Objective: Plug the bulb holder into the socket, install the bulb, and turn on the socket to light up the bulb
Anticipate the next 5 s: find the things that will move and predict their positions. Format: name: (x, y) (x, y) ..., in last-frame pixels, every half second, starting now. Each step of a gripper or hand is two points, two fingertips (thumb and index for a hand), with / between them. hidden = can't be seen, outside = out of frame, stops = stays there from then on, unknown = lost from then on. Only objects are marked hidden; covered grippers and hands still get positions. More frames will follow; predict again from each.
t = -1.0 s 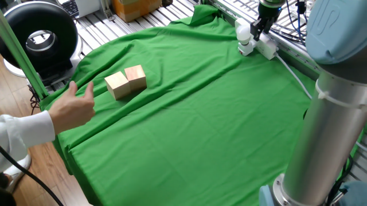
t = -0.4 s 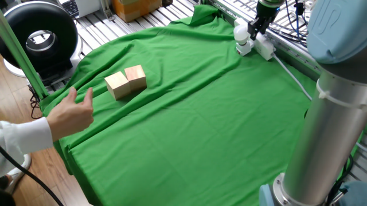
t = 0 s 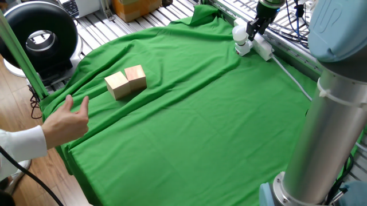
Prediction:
white bulb holder: (244, 48) (244, 48) (243, 47) (244, 47) (245, 47) (245, 48) (245, 48) (246, 49) (247, 49) (248, 49) (251, 50)
white light bulb: (240, 34) (239, 34) (238, 34) (239, 34) (240, 35) (240, 35) (241, 36) (241, 36) (242, 37) (244, 38) (246, 39)
human hand: (69, 96)/(87, 97) (69, 97)/(86, 98) (69, 100)/(86, 101) (69, 102)/(86, 103) (68, 104)/(85, 106) outside outside outside outside outside outside
gripper: (249, 40)/(258, 34) (248, 39)/(258, 34) (247, 39)/(257, 34) (249, 39)/(256, 35) (254, 37)/(254, 37) (253, 37)/(254, 37) (253, 37)/(253, 37) (253, 37)/(253, 37) (254, 37)/(255, 37) (256, 37)/(256, 37) (258, 37)/(258, 37)

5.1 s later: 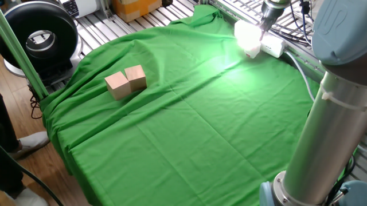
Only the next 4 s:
gripper: (259, 37)/(259, 37) (259, 38)/(259, 38) (258, 39)/(259, 37) (254, 42)/(262, 34) (254, 42)/(262, 34) (257, 41)/(265, 33) (266, 44)/(271, 39) (267, 45)/(267, 45) (251, 46)/(251, 46)

